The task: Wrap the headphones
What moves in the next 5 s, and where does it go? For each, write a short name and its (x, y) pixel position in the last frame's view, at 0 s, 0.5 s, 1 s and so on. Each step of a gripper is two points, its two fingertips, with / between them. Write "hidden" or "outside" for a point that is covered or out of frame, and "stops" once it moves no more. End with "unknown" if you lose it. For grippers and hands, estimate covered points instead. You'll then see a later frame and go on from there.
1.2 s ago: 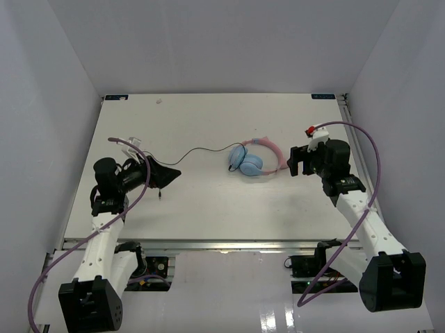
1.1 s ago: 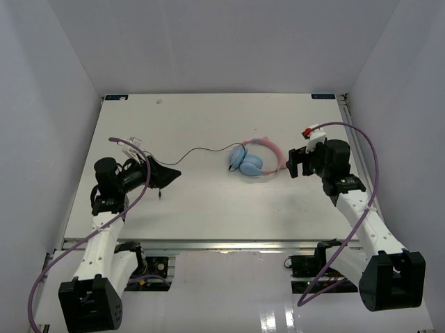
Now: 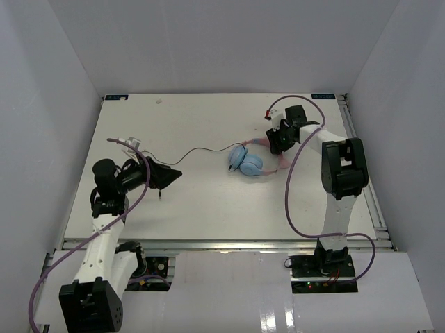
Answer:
pink and blue cat-ear headphones: (256, 157) (267, 157) (275, 154) (273, 144) (271, 134) (278, 110) (278, 122) (273, 148) (268, 170) (265, 184) (266, 167)
thin black headphone cable: (189, 154) (207, 164) (224, 170) (229, 162) (235, 154) (245, 148) (253, 167) (251, 179) (248, 183) (246, 185) (253, 170)
robot's left gripper: (171, 167)/(181, 172) (201, 164)/(211, 180) (208, 155)/(217, 177) (235, 169)/(240, 189) (238, 176)/(242, 185) (246, 175)/(246, 175) (273, 177)/(273, 177) (257, 170)/(257, 170) (245, 165)/(245, 165) (227, 153)/(229, 156) (223, 169)/(226, 173)
robot's right gripper: (272, 152)/(278, 148) (283, 149)/(285, 148) (289, 146)/(291, 145) (287, 137)/(288, 135) (290, 122)/(291, 121) (309, 103)/(310, 104) (300, 122)/(303, 122) (292, 141)/(294, 139) (279, 150)/(280, 149) (275, 167)/(276, 165) (287, 143)/(288, 142)

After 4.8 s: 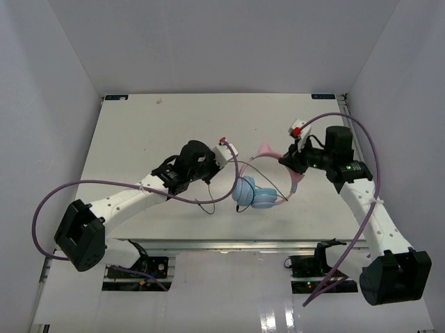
pink and blue cat-ear headphones: (266, 181) (267, 146) (267, 137) (269, 132) (271, 119) (265, 152) (258, 184) (255, 196) stops
thin black headphone cable: (247, 186) (262, 146) (264, 136) (266, 132) (265, 127) (259, 157) (253, 187) (251, 196) stops
robot's left gripper: (219, 166)/(220, 168) (237, 173)/(239, 177) (242, 158)/(254, 174) (253, 163)/(253, 163) (270, 185)/(270, 185) (272, 197)/(272, 197) (252, 181)/(252, 181) (239, 174)/(244, 184) (233, 165)/(242, 181) (213, 172)/(226, 190) (210, 174)/(224, 190)
robot's right gripper: (280, 159)/(281, 157) (285, 135)/(287, 134) (287, 127)/(289, 127) (291, 121)/(292, 120) (299, 116)/(301, 117) (302, 152)/(304, 152) (277, 170)/(279, 169) (270, 181)/(272, 180) (270, 181)/(285, 172) (277, 170)/(294, 160) (277, 172)/(293, 162)

